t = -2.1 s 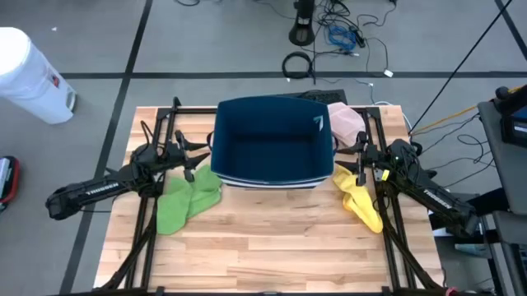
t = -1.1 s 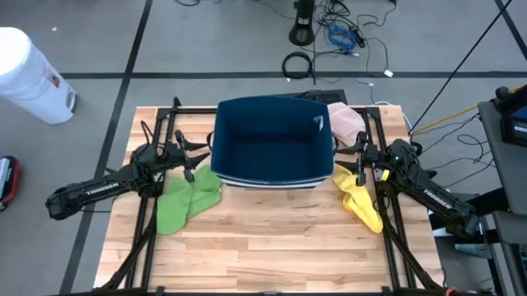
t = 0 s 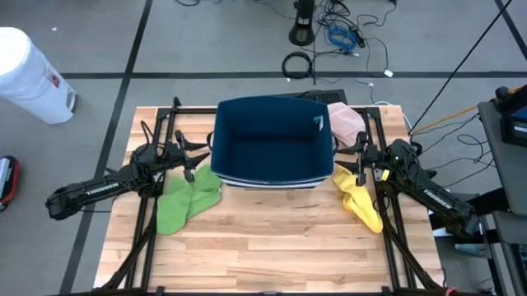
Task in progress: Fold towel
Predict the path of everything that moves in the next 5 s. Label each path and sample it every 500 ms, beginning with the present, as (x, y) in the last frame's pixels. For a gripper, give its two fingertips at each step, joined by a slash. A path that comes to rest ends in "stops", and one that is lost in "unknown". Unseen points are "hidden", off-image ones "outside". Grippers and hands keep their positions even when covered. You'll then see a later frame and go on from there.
robot's left gripper: (209, 146)/(211, 154) (209, 146)/(211, 154) (209, 146)/(211, 154) (209, 146)/(211, 154) (210, 148)/(211, 152) (211, 150)/(212, 155) (206, 138)/(206, 146) (192, 121)/(193, 133) (231, 134)/(233, 144) (237, 145)/(238, 154) (194, 124)/(196, 136)

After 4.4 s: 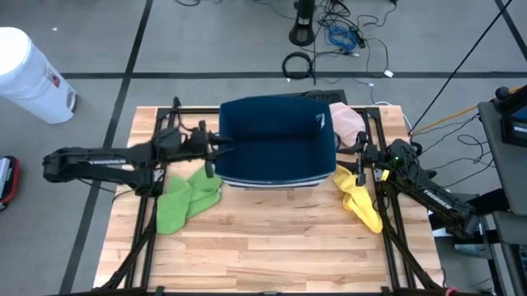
robot's left gripper: (237, 146)/(238, 155) (204, 127)/(206, 138) (238, 147)/(236, 160) (254, 181)/(250, 193) (260, 154)/(260, 169) (243, 129)/(247, 143) (244, 145)/(245, 156) (243, 152)/(244, 163) stops
robot's right gripper: (334, 161)/(335, 152) (334, 161)/(335, 152) (334, 161)/(335, 152) (334, 161)/(335, 152) (334, 161)/(335, 152) (334, 161)/(335, 152) (335, 159)/(336, 150) (352, 142)/(352, 133) (334, 155)/(336, 148) (350, 152)/(349, 142) (397, 142)/(396, 128)

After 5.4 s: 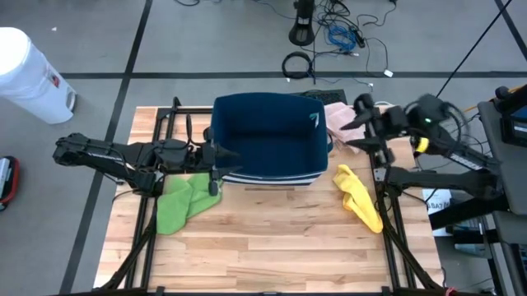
robot's left gripper: (243, 156)/(244, 167) (243, 156)/(244, 167) (243, 155)/(244, 166) (243, 155)/(244, 166) (244, 150)/(245, 162) (239, 190)/(235, 202) (233, 206)/(228, 217) (234, 209)/(230, 219) (247, 199)/(242, 210) (252, 182)/(249, 195) (252, 167)/(250, 181)
robot's right gripper: (342, 143)/(338, 131) (313, 146)/(309, 134) (357, 137)/(356, 121) (359, 151)/(354, 138) (321, 164)/(316, 153) (351, 179)/(343, 166) (345, 198)/(338, 190) (346, 205)/(340, 196) (341, 202)/(335, 193) (337, 201)/(331, 192) (335, 198)/(330, 189)

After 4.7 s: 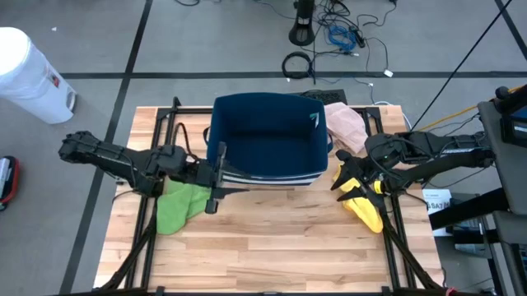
robot's left gripper: (252, 177)/(250, 190) (250, 165)/(249, 178) (251, 157)/(251, 171) (244, 147)/(246, 161) (243, 145)/(245, 160) (243, 145)/(245, 160) (243, 145)/(245, 160) (243, 145)/(245, 160) (243, 146)/(245, 160) (245, 143)/(247, 157) (248, 142)/(249, 156)
robot's right gripper: (336, 200)/(331, 190) (334, 198)/(329, 189) (334, 198)/(328, 189) (337, 196)/(331, 186) (356, 182)/(350, 171) (344, 186)/(339, 175) (342, 187)/(337, 177) stops

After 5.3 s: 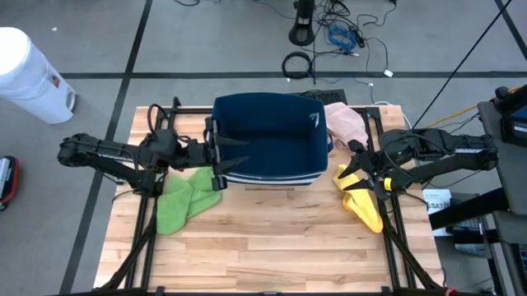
navy striped fabric bin: (269, 139) (269, 139) (269, 139) (269, 139) (269, 139) (272, 140) (286, 135) (293, 131) stops
yellow towel: (357, 198) (357, 198) (357, 198) (357, 198) (357, 198) (357, 198) (357, 198) (357, 198) (356, 201) (332, 216) (315, 225)
robot's left gripper: (249, 144)/(250, 157) (249, 144)/(251, 157) (249, 144)/(251, 158) (249, 144)/(250, 157) (258, 159)/(257, 171) (268, 183)/(267, 193) (269, 181)/(268, 192) (266, 184)/(265, 195) (271, 215)/(267, 225) (287, 225)/(284, 235) (290, 222)/(288, 231)
robot's right gripper: (342, 189)/(338, 179) (342, 189)/(337, 179) (342, 189)/(337, 179) (347, 186)/(346, 177) (346, 195)/(348, 188) (349, 208)/(352, 201) (352, 209)/(356, 202) (351, 208)/(355, 200) (351, 205)/(353, 202) (326, 216)/(326, 216) (323, 222)/(323, 222)

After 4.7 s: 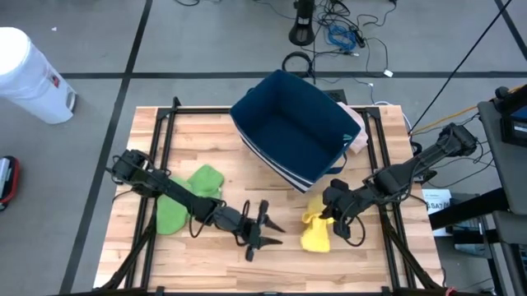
yellow towel: (316, 225) (314, 225) (314, 226) (314, 226) (314, 227) (314, 227) (311, 228) (306, 226) (305, 234) (273, 216) (271, 219)
robot's left gripper: (286, 231)/(283, 241) (301, 228)/(298, 237) (313, 228)/(308, 236) (307, 230)/(302, 237) (306, 229)/(303, 233) (304, 233)/(304, 233) (299, 222)/(299, 222) (291, 214)/(291, 214) (283, 205)/(283, 205) (272, 199)/(272, 199) (269, 206)/(269, 206)
robot's right gripper: (320, 217)/(320, 217) (324, 226)/(324, 226) (325, 230)/(325, 230) (325, 230)/(325, 230) (320, 232)/(320, 232) (318, 232)/(318, 232) (323, 236)/(323, 236) (325, 232)/(325, 232) (344, 230)/(344, 230) (324, 231)/(322, 227) (286, 244)/(281, 235)

